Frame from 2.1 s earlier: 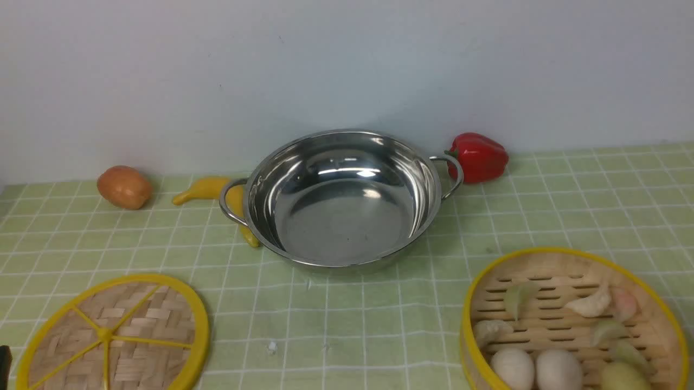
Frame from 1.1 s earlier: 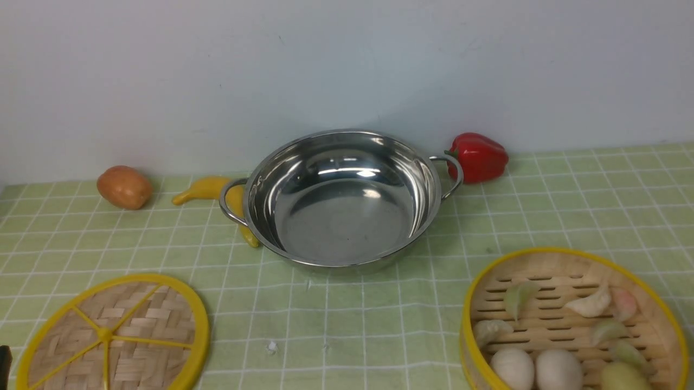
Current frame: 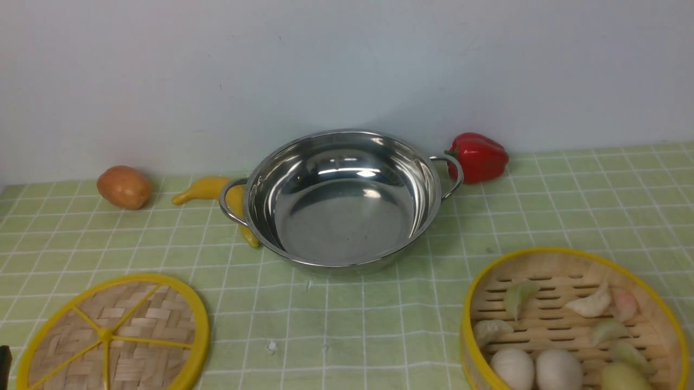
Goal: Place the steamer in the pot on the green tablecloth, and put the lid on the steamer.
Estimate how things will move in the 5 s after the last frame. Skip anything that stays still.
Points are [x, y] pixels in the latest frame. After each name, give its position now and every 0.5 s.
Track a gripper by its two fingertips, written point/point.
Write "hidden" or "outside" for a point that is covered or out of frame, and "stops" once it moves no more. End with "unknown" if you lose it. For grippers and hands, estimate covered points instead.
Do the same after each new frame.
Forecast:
bamboo steamer with food: [575, 340] [575, 340] [575, 340] [575, 340] [575, 340] [575, 340] [575, 340] [573, 305] [469, 202] [366, 147] [350, 157]
robot's right gripper: outside outside [676, 231]/outside outside outside [663, 334]/[687, 334] [657, 352]/[673, 353] [658, 316]/[665, 316] [545, 169]/[551, 168] [435, 130]/[440, 129] [416, 143]/[421, 142]

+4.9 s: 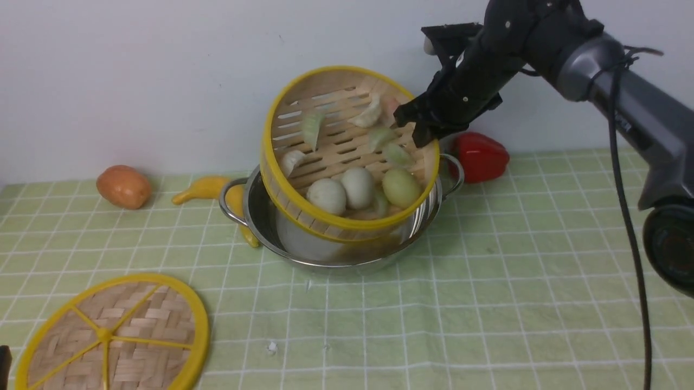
bamboo steamer with food: [350, 154] [351, 169] [351, 184] [349, 193] [345, 199] stops
robot's right gripper: [417, 139]/[422, 138] [412, 151]/[416, 150] [413, 170]/[417, 169] [411, 171]/[417, 169] [401, 173]/[416, 168] [390, 161]/[409, 157] [380, 95]/[408, 90] outside outside outside outside

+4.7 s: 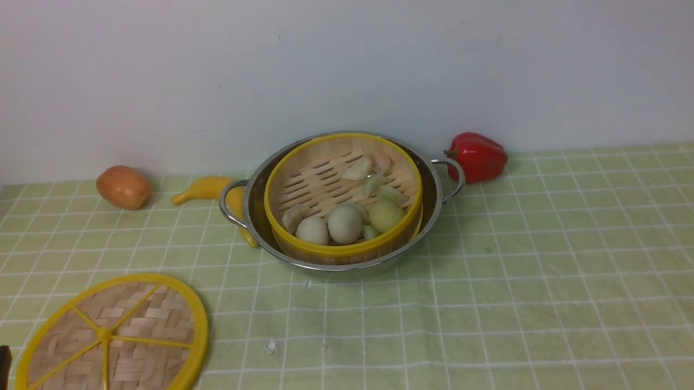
robot's left gripper: outside/[7, 356] outside/[7, 356] outside/[7, 356] outside/[7, 356] outside/[6, 356] outside/[12, 356] outside/[12, 356] outside outside [37, 321]/[69, 316] [85, 317]/[111, 311]
robot's right gripper: outside outside [654, 206]/[672, 202] outside outside outside stops

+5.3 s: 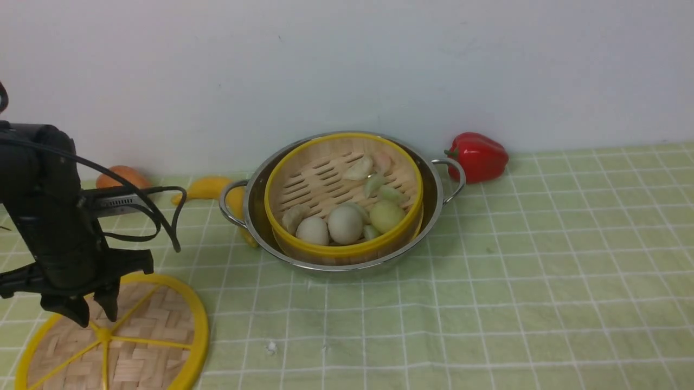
woven lid with yellow rim: [112, 344] [109, 347] [100, 320] [133, 257] [255, 143] [322, 153] [332, 169] [330, 171] [328, 167] [328, 172] [334, 178]
robot's left gripper: [86, 317]/[111, 313] [89, 334]/[111, 331] [94, 337]/[108, 336] [70, 232]/[84, 233] [226, 109]/[235, 116] [316, 136]/[324, 144] [321, 142]/[328, 149] [319, 150]/[327, 158] [318, 152]/[325, 160] [313, 136]/[320, 144] [344, 150]/[350, 158]

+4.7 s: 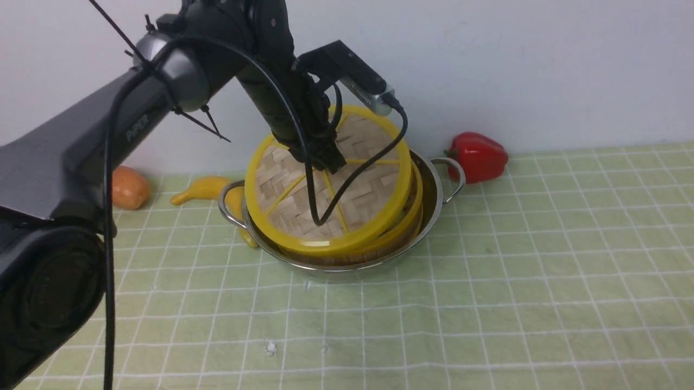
woven lid with yellow rim: [329, 180] [338, 177] [331, 166] [334, 169] [337, 172] [339, 177] [341, 185] stops
robot's left gripper: [319, 155]/[326, 162] [347, 152]/[353, 160] [325, 139]/[332, 147] [335, 154]/[342, 162] [340, 144]/[346, 152] [328, 150]/[335, 158] [334, 161]/[341, 169] [339, 160]/[345, 167] [323, 135]/[344, 155] outside outside

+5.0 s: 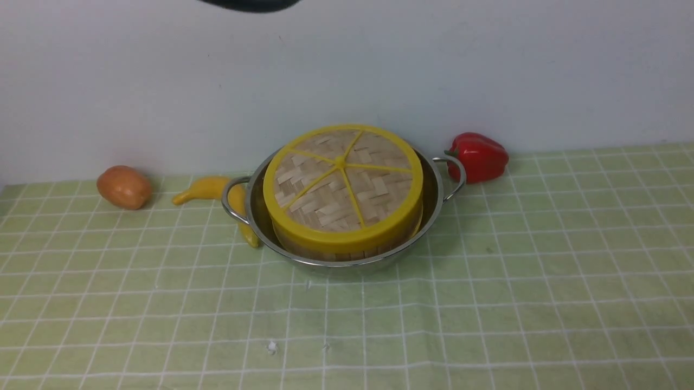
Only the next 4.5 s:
robot's left gripper: outside [170, 109]/[172, 110] [57, 367]/[63, 368] outside outside outside outside outside stops

